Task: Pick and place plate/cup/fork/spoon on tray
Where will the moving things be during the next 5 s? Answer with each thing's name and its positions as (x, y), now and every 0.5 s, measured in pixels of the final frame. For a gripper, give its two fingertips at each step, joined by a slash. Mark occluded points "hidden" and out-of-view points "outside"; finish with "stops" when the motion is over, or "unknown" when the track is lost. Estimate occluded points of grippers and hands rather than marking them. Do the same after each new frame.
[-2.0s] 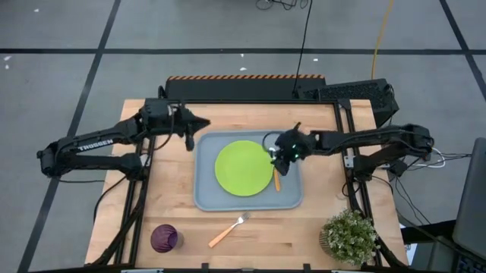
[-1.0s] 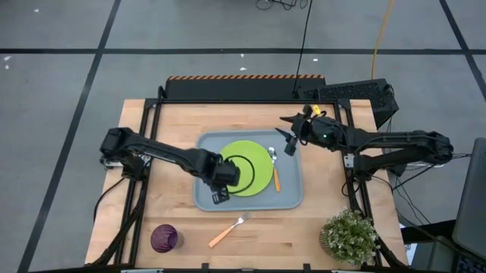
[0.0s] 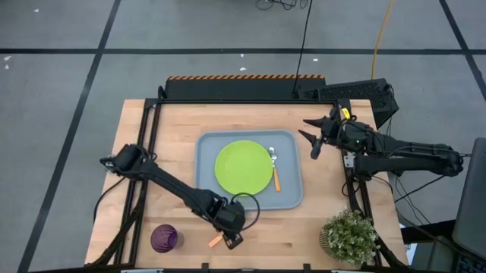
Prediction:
fork with orange handle: (229, 230) (229, 230) (229, 230) (240, 227) (258, 192) (275, 161) (289, 148) (296, 143) (297, 141) (298, 143) (293, 156)
robot's left gripper: (231, 229)/(234, 236) (223, 229)/(227, 235) (226, 229)/(227, 231) (236, 233)/(236, 235) (261, 188)/(262, 190) (276, 145)/(277, 147) (287, 144)/(289, 146) (291, 144)/(292, 146) (291, 147)/(294, 152) (262, 141)/(265, 147) (252, 135)/(256, 141)
robot's right gripper: (299, 130)/(304, 121) (299, 130)/(304, 121) (300, 131)/(304, 123) (300, 132)/(304, 123) (298, 139)/(301, 129) (305, 144)/(305, 134) (302, 142)/(302, 132) (293, 146)/(293, 135) (292, 142)/(292, 141) (290, 145)/(290, 144) (289, 154)/(289, 153)

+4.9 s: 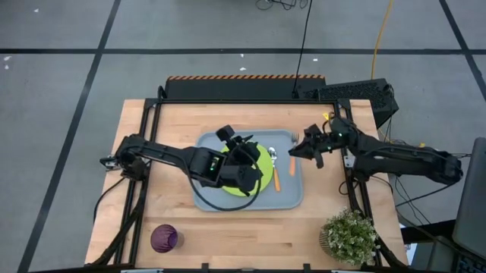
fork with orange handle: (293, 155) (289, 162) (291, 164) (292, 167) (290, 166) (282, 167) stops
robot's left gripper: (252, 135)/(256, 141) (247, 130)/(251, 136) (236, 125)/(240, 131) (226, 122)/(230, 127) (225, 131)/(230, 137) (226, 137)/(230, 143) (224, 140)/(228, 145) (226, 133)/(232, 138) (231, 134)/(235, 139) stops
robot's right gripper: (289, 153)/(289, 153) (284, 161)/(284, 161) (285, 164)/(285, 164) (286, 163)/(286, 163) (285, 162)/(287, 162) (285, 162)/(287, 161) (283, 169)/(282, 165) (284, 163)/(283, 157) (281, 170)/(280, 164) stops

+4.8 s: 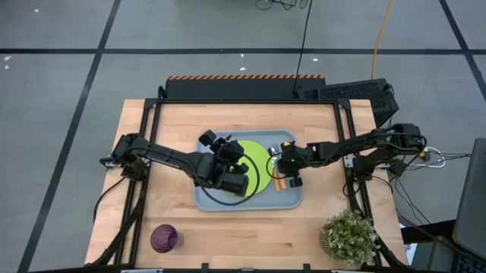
fork with orange handle: (282, 167) (282, 167) (284, 169) (288, 170) (292, 171) stops
robot's right gripper: (280, 172)/(278, 166) (285, 172)/(285, 167) (288, 175)/(288, 170) (293, 176)/(292, 171) (292, 169)/(290, 163) (282, 171)/(281, 165) (279, 171)/(277, 166) (282, 174)/(279, 169) (281, 179)/(278, 174) (279, 180)/(277, 175) (280, 176)/(278, 171)

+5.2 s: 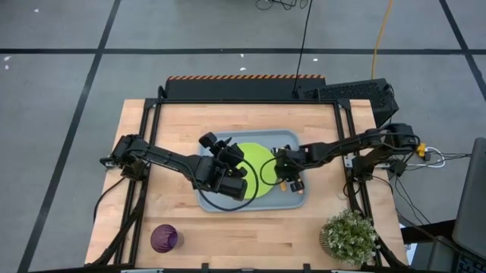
robot's left gripper: (231, 137)/(235, 142) (231, 138)/(235, 143) (231, 138)/(235, 143) (231, 138)/(235, 143) (230, 138)/(234, 143) (230, 138)/(234, 143) (230, 138)/(234, 143) (230, 137)/(234, 142) (230, 138)/(234, 143) (227, 136)/(231, 141) (247, 126)/(250, 131)
robot's right gripper: (282, 177)/(280, 172) (288, 178)/(287, 173) (294, 171)/(294, 165) (283, 154)/(283, 149) (279, 158)/(279, 152) (285, 155)/(285, 150) (287, 154)/(287, 148) (282, 152)/(282, 146) (280, 144)/(282, 138) stops

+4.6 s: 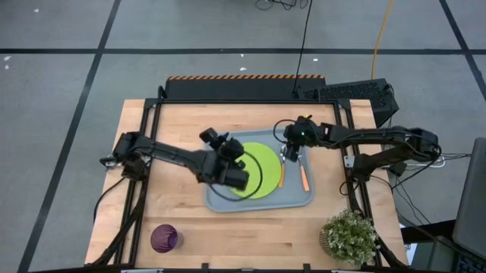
robot's left gripper: (228, 131)/(232, 136) (247, 129)/(250, 134) (219, 142)/(221, 147) (206, 158)/(208, 163) (202, 162)/(205, 166) (201, 153)/(203, 158) (199, 149)/(202, 154) (185, 181)/(186, 183) (174, 222)/(174, 222) (169, 226)/(170, 230) (167, 222)/(166, 229)
robot's right gripper: (281, 141)/(283, 135) (279, 139)/(282, 134) (280, 126)/(283, 121) (283, 117)/(286, 111) (283, 112)/(286, 106) stops

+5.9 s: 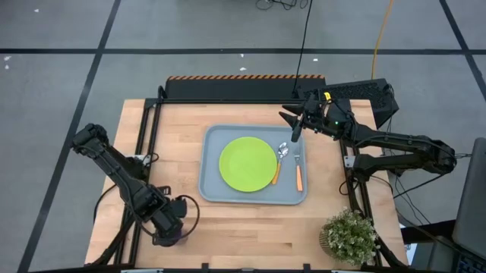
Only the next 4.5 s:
purple cup: (171, 234) (176, 209) (189, 162) (202, 138) (209, 130) (213, 126) (213, 130) stops
robot's left gripper: (169, 220)/(169, 221) (173, 196)/(173, 196) (183, 147)/(183, 147) (196, 124)/(196, 125) (205, 120)/(205, 120) (205, 117)/(205, 117) (207, 121)/(207, 121) stops

